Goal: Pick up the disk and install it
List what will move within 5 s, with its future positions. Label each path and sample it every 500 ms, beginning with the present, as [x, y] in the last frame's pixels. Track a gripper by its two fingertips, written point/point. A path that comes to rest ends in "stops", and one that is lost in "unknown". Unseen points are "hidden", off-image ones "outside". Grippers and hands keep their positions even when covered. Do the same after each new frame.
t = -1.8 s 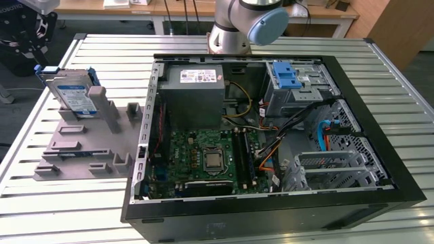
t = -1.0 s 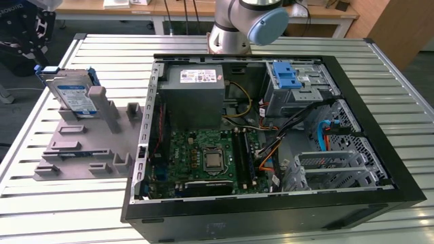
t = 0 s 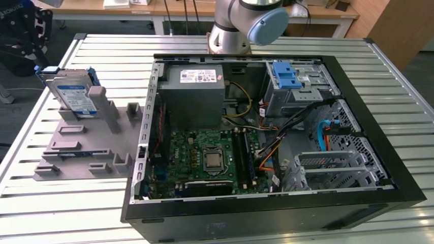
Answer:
black robot gripper: [41, 67]/[48, 65] [41, 67]/[48, 65] [41, 67]/[49, 65] [42, 67]/[49, 65] [42, 67]/[50, 64] [42, 67]/[50, 64] [42, 68]/[51, 64] [42, 71]/[52, 65] [43, 73]/[53, 66] [44, 76]/[54, 68] [45, 77]/[55, 69]

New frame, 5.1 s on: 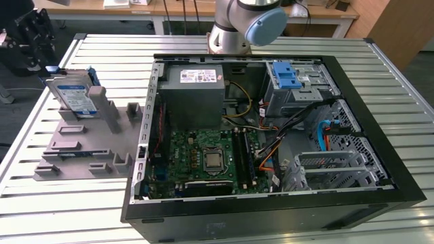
black robot gripper: [45, 77]/[55, 69] [47, 80]/[57, 71] [49, 82]/[58, 73] [50, 84]/[59, 74] [51, 85]/[60, 74] [51, 86]/[60, 75] [52, 86]/[59, 76] [53, 87]/[59, 77] stops

